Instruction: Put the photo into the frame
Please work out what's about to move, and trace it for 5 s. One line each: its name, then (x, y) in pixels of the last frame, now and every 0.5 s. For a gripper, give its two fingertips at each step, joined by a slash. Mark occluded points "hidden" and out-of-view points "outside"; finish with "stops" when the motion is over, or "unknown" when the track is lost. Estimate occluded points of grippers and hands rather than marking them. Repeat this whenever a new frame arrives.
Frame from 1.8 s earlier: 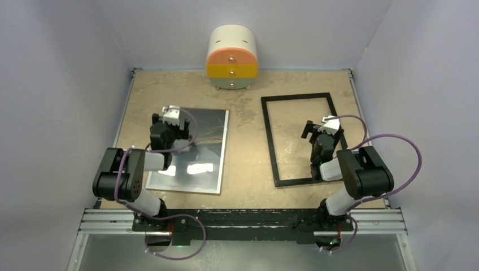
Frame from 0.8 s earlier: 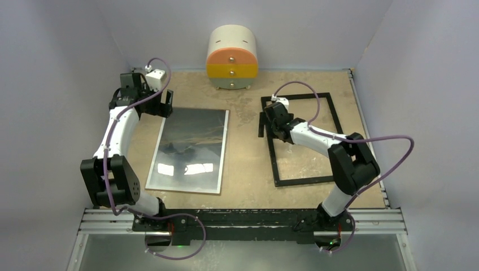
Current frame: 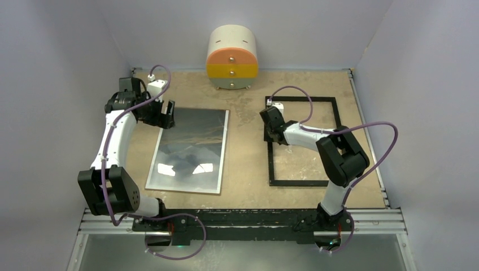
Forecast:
wooden picture frame with black front: (305, 140) (282, 133) (258, 126) (238, 121) (229, 128) (235, 128) (249, 129) (255, 134) (261, 138) (263, 141) (262, 150)
robot's left gripper: (156, 119)/(175, 124) (165, 120)/(183, 125) (177, 113)/(195, 121) (178, 100)/(197, 107) (184, 92)/(203, 99) (209, 83)/(228, 93) (216, 82)/(235, 93) (207, 104)/(225, 117) (202, 114)/(219, 127) (198, 119)/(214, 134) (194, 126)/(209, 141)
robot's right gripper: (268, 137)/(271, 137) (251, 127)/(254, 127) (238, 111)/(241, 113) (223, 94)/(225, 96) (218, 101)/(219, 103) (233, 99)/(237, 112) (246, 92)/(255, 103) (261, 106)/(269, 111) (286, 127)/(291, 128) (293, 137)/(299, 138) (296, 143)/(302, 143)

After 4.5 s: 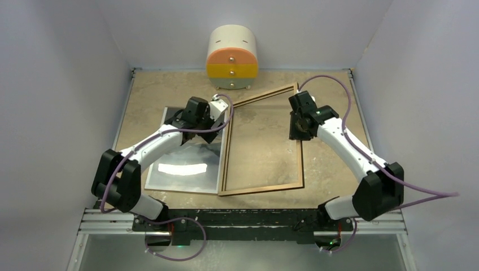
wooden picture frame with black front: (263, 141) (262, 151) (262, 151) (266, 151) (268, 151) (271, 151) stops
robot's left gripper: (197, 119)/(214, 134) (195, 126)/(209, 142) (198, 127)/(212, 142) (211, 128)/(223, 146) (221, 127)/(232, 145) (198, 117)/(213, 133) (169, 117)/(186, 131) (155, 115)/(174, 127) (122, 124)/(142, 132) (131, 138)/(149, 145) (134, 135)/(151, 143)
robot's right gripper: (293, 138)/(299, 138) (296, 143)/(302, 144) (291, 147)/(301, 148) (282, 150)/(291, 152) (293, 146)/(303, 149) (288, 121)/(295, 124) (282, 110)/(287, 112) (257, 114)/(275, 117) (218, 133)/(234, 135) (212, 132)/(226, 135) (208, 131)/(221, 133)

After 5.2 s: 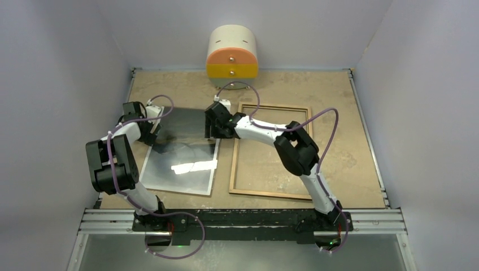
landscape photo with white border: (183, 150) (182, 150) (182, 150) (182, 150) (183, 151) (184, 152) (185, 152) (185, 152) (184, 152) (179, 151) (170, 150)
clear plastic sheet: (183, 150) (182, 150) (182, 150) (182, 150) (183, 150) (185, 147) (229, 144) (269, 146) (275, 148) (271, 149) (267, 151)
robot's left gripper: (133, 133)/(151, 142) (132, 133)/(149, 141) (132, 132)/(149, 141) (131, 132)/(149, 141) (132, 133)/(149, 142) (130, 130)/(148, 139) (157, 103)/(174, 116) (215, 118)/(226, 135) (215, 131)/(225, 149) (203, 124)/(213, 143) (211, 118)/(223, 135)
robot's right gripper: (207, 135)/(221, 135) (205, 137)/(219, 135) (204, 140)/(218, 140) (200, 133)/(213, 135) (194, 127)/(200, 133) (199, 131)/(199, 131) (252, 107)/(252, 107) (289, 126)/(289, 126) (293, 122)/(293, 122) (288, 128)/(288, 128) (284, 134)/(284, 134)

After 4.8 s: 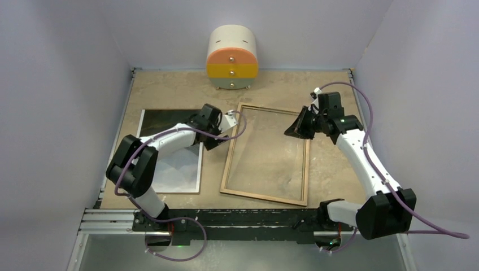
wooden picture frame with black front: (269, 153) (266, 155) (262, 156) stops
clear plastic sheet: (268, 151) (263, 151) (249, 139) (243, 138) (250, 150) (253, 156) stops
robot's left gripper: (202, 124)/(212, 142) (210, 123)/(222, 139) (184, 115)/(200, 128) (178, 110)/(194, 123) (181, 126)/(195, 140) (190, 131)/(202, 148) (189, 130)/(201, 148) (192, 133)/(203, 151) (192, 136)/(204, 154) stops
robot's right gripper: (285, 133)/(285, 133) (281, 133)/(281, 133) (258, 122)/(258, 122) (252, 114)/(252, 114) (267, 141)/(267, 141) (266, 146)/(281, 155) (273, 154)/(289, 163) (271, 172)/(287, 181) (262, 172)/(275, 182) (263, 170)/(272, 180) (265, 165)/(271, 175)

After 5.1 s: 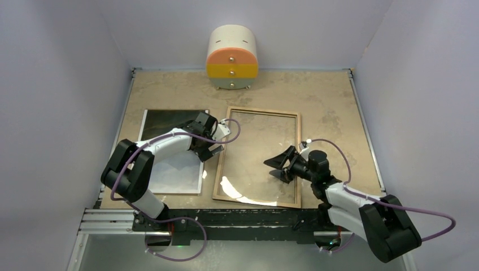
clear plastic sheet: (249, 157) (249, 155) (246, 153) (251, 154) (257, 156) stops
robot's left gripper: (195, 138)/(206, 156) (195, 138)/(205, 156) (195, 137)/(205, 156) (193, 117)/(207, 134) (195, 123)/(208, 140) (195, 127)/(208, 143) (195, 127)/(208, 143) (196, 127)/(209, 144) (197, 129)/(209, 145) (199, 132)/(211, 149) (202, 137)/(213, 153)
robot's right gripper: (264, 162)/(269, 171) (263, 158)/(268, 163) (268, 159)/(268, 159) (274, 160)/(274, 160) (279, 163)/(279, 163) stops

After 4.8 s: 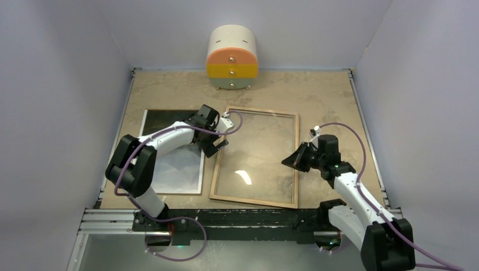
robot's right gripper: (282, 162)/(282, 162) (279, 159)/(279, 159) (278, 152)/(278, 152) (278, 147)/(278, 147) (276, 148)/(276, 148) stops

